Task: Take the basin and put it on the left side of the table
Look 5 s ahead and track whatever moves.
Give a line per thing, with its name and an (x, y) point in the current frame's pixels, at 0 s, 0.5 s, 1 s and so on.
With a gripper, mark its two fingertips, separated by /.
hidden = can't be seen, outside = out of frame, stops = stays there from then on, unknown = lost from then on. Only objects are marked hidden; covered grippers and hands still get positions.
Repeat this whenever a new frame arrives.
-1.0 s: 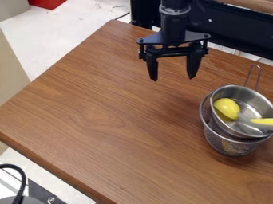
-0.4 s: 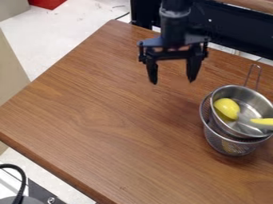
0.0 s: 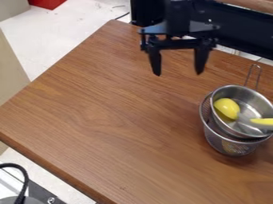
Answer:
steel pan with wire handle: (244, 112) (244, 112) (244, 112) (244, 112) (244, 112) (245, 115) (244, 110) (243, 94) (208, 99) (165, 108) (122, 117)
yellow and grey spoon: (242, 116) (242, 116) (242, 116) (242, 116) (242, 116) (244, 119) (246, 113) (246, 95) (211, 100) (166, 110) (122, 120)
black robot gripper: (158, 75)/(199, 74) (171, 97)/(214, 99) (184, 111)/(224, 116) (195, 116)/(227, 119) (207, 120)/(230, 122) (207, 120)/(219, 119) (207, 114)/(217, 112) (206, 101)/(215, 99) (171, 104)/(180, 103) (129, 111)/(137, 113) (86, 119)/(94, 122)

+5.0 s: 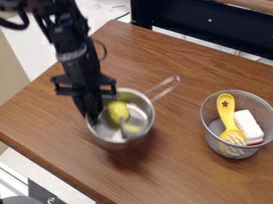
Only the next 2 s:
steel pan with wire handle: (122, 117) (118, 129) (114, 141) stops
yellow and grey spoon: (122, 120) (118, 132) (114, 145) stops
black robot gripper: (86, 119)/(94, 122) (83, 128)/(94, 131) (79, 138)/(95, 140) (71, 106)/(105, 106) (108, 83)/(147, 81)

